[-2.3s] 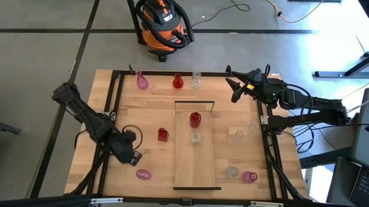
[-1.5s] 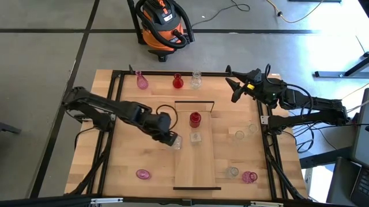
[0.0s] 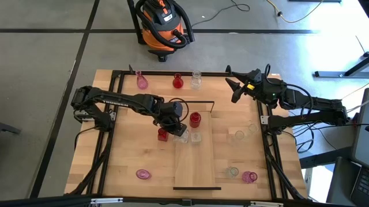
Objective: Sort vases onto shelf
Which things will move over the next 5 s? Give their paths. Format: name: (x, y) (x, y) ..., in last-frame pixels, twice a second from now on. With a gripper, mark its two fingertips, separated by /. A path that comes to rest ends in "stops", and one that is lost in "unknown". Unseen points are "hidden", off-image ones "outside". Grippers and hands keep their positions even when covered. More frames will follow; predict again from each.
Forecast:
robot's left gripper: (177, 134)/(178, 135) (178, 134)/(179, 135) (177, 136)/(179, 137) (180, 134)/(183, 135) (180, 130)/(183, 132) (168, 139)/(171, 142) (171, 136)/(175, 139) (172, 135)/(176, 137) (173, 131)/(177, 134) (167, 124)/(172, 127) (159, 101)/(163, 105)
robot's right gripper: (226, 78)/(232, 73) (226, 79)/(232, 74) (226, 79)/(232, 74) (226, 80)/(232, 75) (226, 81)/(231, 75) (225, 82)/(230, 76) (225, 81)/(230, 76) (225, 81)/(230, 76) (225, 81)/(230, 76) (224, 83)/(228, 77) (209, 81)/(212, 76)

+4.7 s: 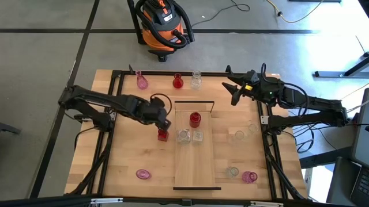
robot's left gripper: (161, 116)/(165, 119) (163, 92)/(166, 95) (160, 87)/(162, 90) (162, 101)/(164, 104) (162, 104)/(164, 107) (162, 104)/(164, 107) (162, 103)/(164, 106) (161, 102)/(162, 106) (161, 102)/(162, 106) (159, 105)/(160, 108) (158, 105)/(159, 108)
robot's right gripper: (223, 83)/(227, 77) (205, 79)/(209, 75) (243, 94)/(247, 93) (251, 122)/(254, 121) (254, 129)/(258, 128) (250, 131)/(250, 131) (242, 117)/(242, 117) (224, 113)/(224, 113) (219, 128)/(219, 128) (213, 132)/(213, 132) (211, 133)/(211, 133)

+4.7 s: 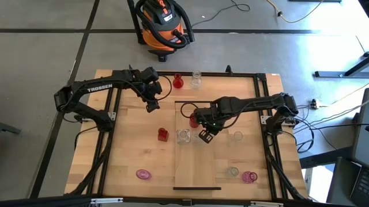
robot's left gripper: (158, 105)/(160, 108) (158, 105)/(159, 108) (158, 105)/(159, 108) (152, 89)/(154, 93) (141, 87)/(144, 90) (137, 88)/(141, 90) (133, 81)/(138, 83) (132, 77)/(138, 80) (131, 77)/(138, 78) (138, 75)/(145, 77) (138, 72)/(145, 73)
robot's right gripper: (212, 132)/(212, 132) (210, 133)/(211, 132) (209, 134)/(212, 131) (210, 124)/(213, 121) (213, 95)/(216, 93) (217, 94)/(220, 91) stops

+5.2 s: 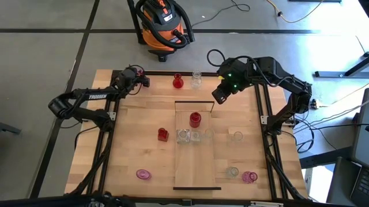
pink teardrop vase: (142, 80) (144, 79) (150, 84) (156, 91) (155, 114) (161, 146) (177, 158) (184, 158) (189, 158) stops
robot's left gripper: (138, 72)/(145, 74) (141, 73)/(146, 74) (144, 74)/(149, 75) (154, 82)/(157, 84) (153, 100)/(152, 103) (158, 134)/(156, 138) (181, 153)/(180, 159) (192, 155)/(191, 161) (197, 153)/(197, 159) stops

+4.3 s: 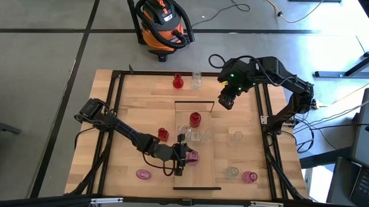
robot's left gripper: (197, 153)/(197, 160) (198, 153)/(198, 160) (196, 147)/(196, 155) (198, 146)/(198, 152) (173, 147)/(174, 149) (179, 157)/(179, 157) (186, 154)/(186, 154) (171, 147)/(171, 147) (162, 132)/(162, 132) (158, 121)/(159, 125) (158, 122)/(160, 126)
robot's right gripper: (219, 97)/(221, 94) (219, 97)/(221, 94) (219, 97)/(221, 94) (219, 97)/(221, 94) (219, 96)/(221, 93) (220, 95)/(221, 91) (220, 96)/(221, 93) (226, 94)/(228, 90) (229, 103)/(231, 100) (224, 102)/(227, 100) (222, 100)/(225, 98)

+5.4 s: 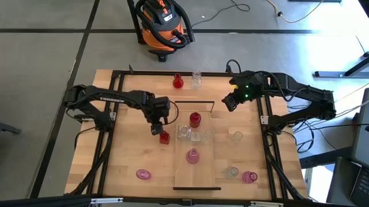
red square vase: (164, 137) (164, 137) (165, 137) (167, 135) (169, 133) (173, 128) (177, 124) (181, 121) stops
robot's left gripper: (159, 126)/(160, 130) (161, 130)/(162, 133) (162, 128)/(164, 132) (163, 131)/(163, 131) (167, 126)/(167, 127) (169, 111)/(169, 111) (175, 113)/(175, 113) (178, 115)/(178, 115) (181, 114)/(181, 114) (181, 114)/(181, 115) (180, 111)/(183, 114)

